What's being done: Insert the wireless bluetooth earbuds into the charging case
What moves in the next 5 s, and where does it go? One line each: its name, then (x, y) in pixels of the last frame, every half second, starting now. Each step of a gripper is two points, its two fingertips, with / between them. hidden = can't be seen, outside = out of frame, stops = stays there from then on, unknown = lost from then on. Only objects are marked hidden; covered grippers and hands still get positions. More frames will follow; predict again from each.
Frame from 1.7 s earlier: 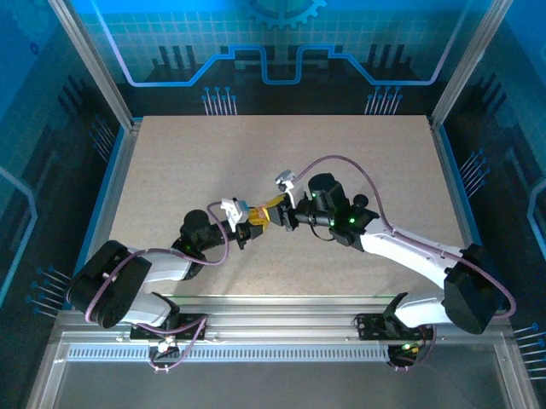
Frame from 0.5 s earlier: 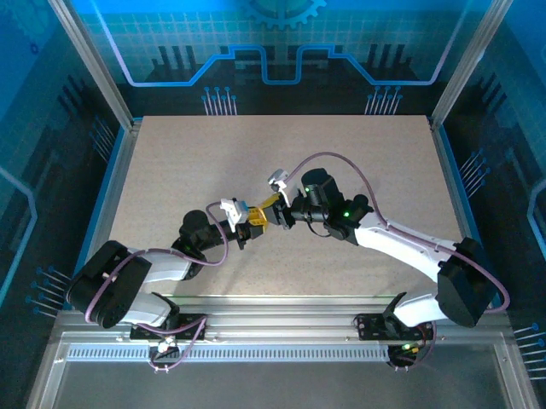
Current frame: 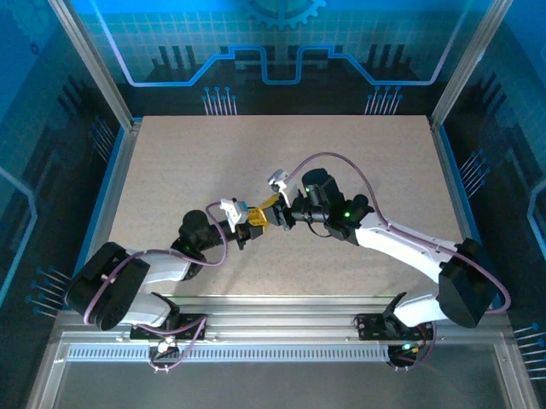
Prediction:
robot's right gripper: (262, 210)/(264, 206) (268, 211)/(272, 207) (266, 215)/(269, 211) (265, 216)/(268, 212) (265, 216)/(268, 212) (264, 211)/(267, 207) (263, 207)/(266, 203) (263, 207)/(266, 203) (264, 209)/(267, 205) (264, 199)/(268, 195) (260, 201)/(263, 196)

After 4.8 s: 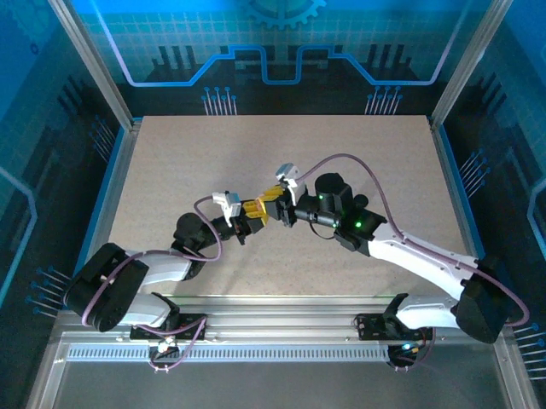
robot's left gripper: (267, 206)/(269, 211) (267, 204)/(269, 208) (261, 203)/(264, 206) (256, 209)/(259, 213) (255, 211)/(258, 215) (254, 212)/(257, 216) (254, 212)/(257, 216) (254, 212)/(257, 216) (254, 212)/(257, 216) (255, 212)/(258, 216) (257, 216)/(260, 220)
robot's right gripper: (262, 199)/(265, 195) (260, 200)/(263, 196) (278, 199)/(282, 196) (304, 221)/(309, 220) (317, 235)/(323, 235) (316, 235)/(325, 235) (314, 237)/(325, 239) (314, 239)/(325, 241) (316, 240)/(324, 242) (318, 240)/(323, 241) (322, 233)/(327, 234)

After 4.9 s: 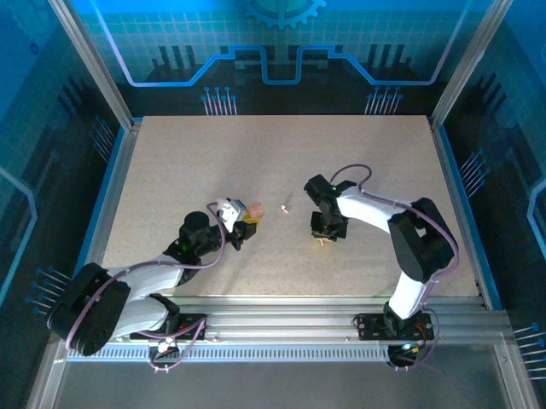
pink charging case: (255, 210) (264, 206) (272, 203) (275, 202) (274, 201) stops
pink earbud: (322, 242) hidden hidden hidden hidden hidden hidden hidden hidden (273, 199) (275, 200)
robot's left gripper: (256, 215)/(259, 218) (266, 213)/(268, 216) (275, 205)/(278, 209) (277, 205)/(279, 209) (277, 204)/(279, 208) (276, 203)/(279, 207) stops
robot's right gripper: (321, 237)/(326, 238) (322, 216)/(326, 217) (304, 199)/(308, 200) (284, 195)/(288, 194) (276, 196)/(280, 195) (275, 195)/(279, 195) (276, 196)/(280, 195) (275, 196)/(281, 195) (274, 197)/(282, 195) (277, 198)/(290, 196) (289, 196)/(302, 194)

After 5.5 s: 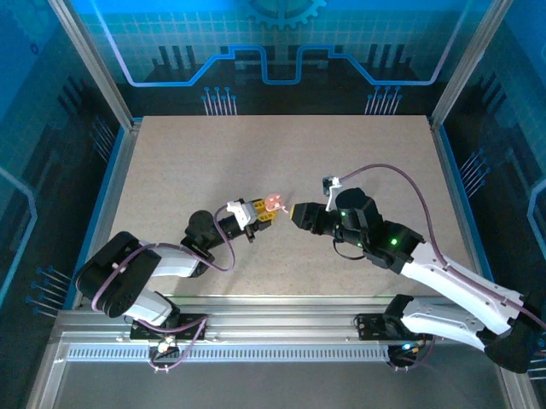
pink charging case: (273, 202) (273, 204) (273, 204) (272, 204) (272, 204) (272, 204) (271, 204) (270, 203) (268, 202) (262, 200) (248, 202)
pink earbud: (276, 204) (276, 206) (274, 207) hidden hidden (274, 207) hidden hidden hidden (265, 202) (251, 204)
robot's left gripper: (274, 205)/(276, 210) (274, 206)/(277, 212) (274, 206)/(277, 212) (274, 206)/(276, 211) (274, 207)/(276, 212) (273, 206)/(276, 211) (273, 206)/(275, 211) (273, 206)/(275, 211) (271, 205)/(274, 210) (265, 201)/(268, 205) (252, 201)/(256, 205)
robot's right gripper: (293, 209)/(304, 210) (282, 211)/(292, 212) (273, 209)/(282, 210) (271, 206)/(279, 207) (273, 205)/(282, 206) (273, 204)/(282, 205) (270, 205)/(279, 206) (268, 202)/(276, 202) (267, 201)/(275, 201) (286, 188)/(295, 187) (292, 194)/(302, 193)

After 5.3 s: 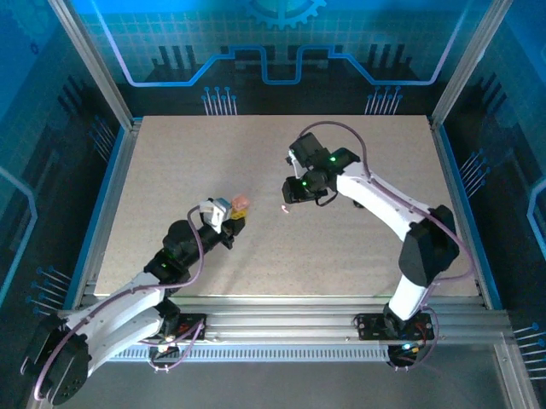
pink charging case: (240, 203) (232, 211) (230, 211) (228, 212) (228, 212) (228, 212) (228, 212) (228, 212) (229, 213) (230, 214) (246, 210)
pink earbud: (242, 204) (235, 213) (233, 213) (230, 214) (230, 214) (230, 214) (230, 214) (231, 214) (232, 215) (233, 216) (248, 211)
robot's left gripper: (241, 207)/(245, 210) (232, 216)/(237, 219) (231, 216)/(235, 218) (228, 216)/(233, 218) (228, 216)/(233, 218) (228, 216)/(232, 218) (228, 216)/(232, 218) (228, 216)/(233, 219) (228, 216)/(233, 219) (230, 218)/(235, 220) (245, 213)/(249, 215)
robot's right gripper: (289, 198)/(299, 196) (286, 201)/(296, 198) (285, 199)/(294, 195) (284, 200)/(292, 195) (283, 200)/(291, 195) (279, 206)/(286, 201) (280, 207)/(286, 201) (281, 210)/(287, 205) (283, 209)/(287, 206) (282, 210)/(285, 208) (281, 204)/(285, 203)

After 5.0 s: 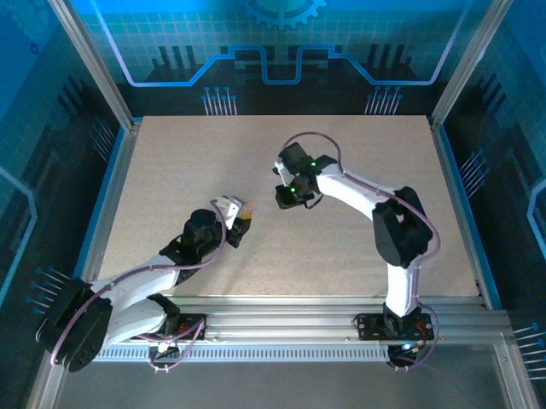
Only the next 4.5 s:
pink charging case: (246, 210) (256, 202) (258, 197) (258, 195) (257, 193) (257, 194) (256, 194) (255, 194) (258, 195) (264, 199)
pink earbud: (248, 211) (258, 203) (261, 199) (260, 197) (258, 196) (258, 197) (257, 197) (257, 197) (259, 198) (266, 203)
robot's left gripper: (245, 212)/(249, 215) (256, 205)/(260, 208) (260, 200)/(264, 204) (261, 198)/(265, 202) (259, 197)/(263, 200) (259, 198)/(262, 202) (257, 199)/(261, 202) (258, 199)/(261, 203) (259, 199)/(263, 204) (266, 204)/(269, 209)
robot's right gripper: (281, 204)/(285, 203) (278, 192)/(282, 191) (272, 191)/(276, 190) (264, 188)/(268, 187) (263, 187)/(266, 186) (263, 189)/(266, 189) (261, 194)/(265, 193) (260, 194)/(266, 193) (263, 195)/(273, 191) (293, 193)/(306, 184)

